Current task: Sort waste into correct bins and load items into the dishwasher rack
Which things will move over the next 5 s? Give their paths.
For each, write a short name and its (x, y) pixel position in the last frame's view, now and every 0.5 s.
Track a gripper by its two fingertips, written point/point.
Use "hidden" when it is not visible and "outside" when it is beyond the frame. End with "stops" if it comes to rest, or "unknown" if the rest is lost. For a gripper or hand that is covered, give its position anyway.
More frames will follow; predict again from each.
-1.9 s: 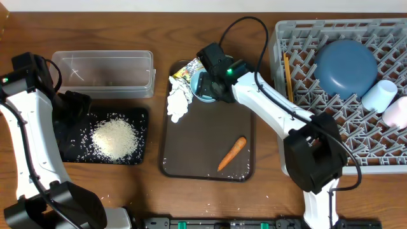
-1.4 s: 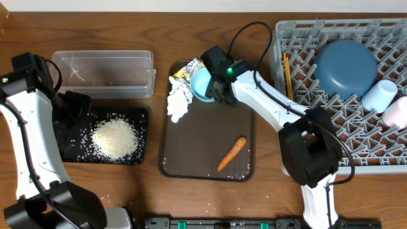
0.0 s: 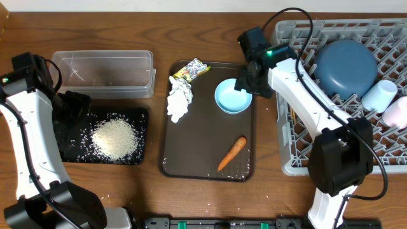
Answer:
light blue bowl: (233, 96) (232, 97) (231, 97) (231, 97) (233, 97) (233, 97) (232, 99) (238, 97) (279, 97) (302, 106) (313, 113)
robot's right gripper: (241, 86)/(259, 91) (198, 96)/(225, 90) (205, 104)/(223, 100) (208, 102)/(221, 100) (208, 103)/(221, 101) (209, 102)/(219, 100) (215, 105)/(217, 104) (218, 96)/(218, 96) (264, 94)/(264, 94) (293, 95)/(293, 95) (313, 101)/(313, 101)

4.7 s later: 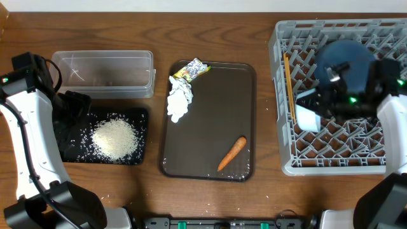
light blue bowl: (308, 111) (316, 114) (321, 113) (325, 112) (319, 103) (319, 103) (316, 102) (319, 101) (323, 110) (327, 120) (328, 125)
robot's right gripper: (298, 102)/(298, 102) (312, 104)/(312, 104) (314, 105)/(314, 105) (321, 102)/(321, 102) (315, 97)/(315, 97) (315, 97)/(315, 97) (310, 96)/(310, 96) (314, 95)/(314, 95) (320, 97)/(327, 112) (342, 98)/(360, 118) (321, 104)/(339, 116)

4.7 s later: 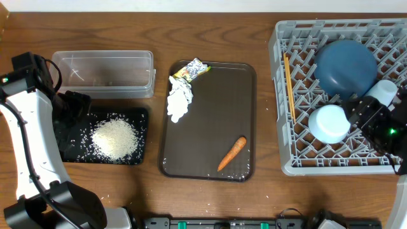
robot's left gripper: (70, 145)/(86, 113) (70, 145)/(86, 113) (70, 145)/(86, 113) (70, 145)/(86, 113) (70, 145)/(86, 113) (71, 146)/(87, 115) (124, 139)/(151, 117) (164, 130)/(196, 128) (199, 141)/(227, 154) (216, 139)/(238, 159) (218, 140)/(240, 159)
robot's right gripper: (343, 102)/(359, 119) (301, 107)/(320, 117) (258, 116)/(287, 126) (273, 102)/(304, 116) (332, 102)/(362, 128) stops

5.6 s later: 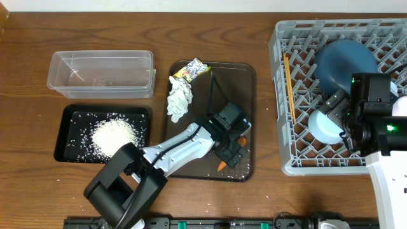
orange carrot: (233, 153) (233, 153) (233, 153) (231, 151) (228, 148) (208, 140) (145, 123) (112, 125) (115, 133) stops
robot's left gripper: (219, 141)/(239, 158) (222, 143)/(241, 162) (221, 144)/(238, 160) (225, 147)/(234, 156) (227, 149)/(233, 153) (208, 134)/(213, 136) (137, 109)/(143, 106) (109, 128)/(113, 123) (106, 138)/(121, 123) (109, 127)/(125, 109) (150, 110)/(173, 99)

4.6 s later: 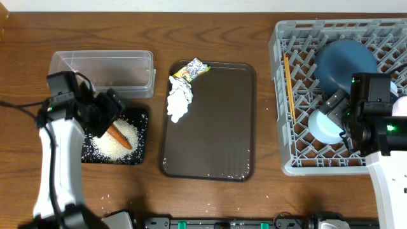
small crumpled white napkin: (181, 89) (181, 89) hidden hidden hidden hidden hidden (156, 74) (165, 87) (165, 87) hidden
crumpled white napkin: (178, 106) (178, 106) (178, 106) (178, 106) (178, 106) (182, 113) (187, 96) (187, 91) stops
robot's left gripper: (114, 118)/(129, 99) (157, 108)/(184, 101) (161, 89)/(191, 88) (170, 97)/(190, 98) (177, 103)/(188, 104) (188, 112)/(188, 112) (189, 90)/(190, 90) (137, 52)/(138, 51) (106, 64)/(118, 58) (153, 69)/(170, 66) (170, 84)/(188, 83)

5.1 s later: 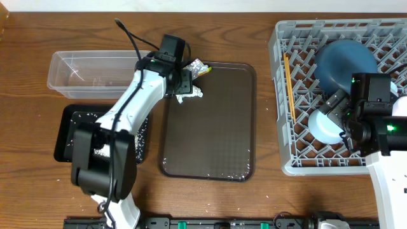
crumpled white napkin: (186, 91) (187, 91) (189, 81) (190, 68) (167, 56) (130, 76) stops
robot's left gripper: (169, 87)/(187, 85) (169, 91)/(186, 86) (178, 90)/(178, 90) (181, 77)/(181, 77) (147, 59)/(148, 59) (106, 75)/(131, 59) (158, 79)/(182, 69) (160, 77)/(185, 77) (159, 79)/(182, 81) (161, 85)/(182, 87) (164, 90)/(177, 92)

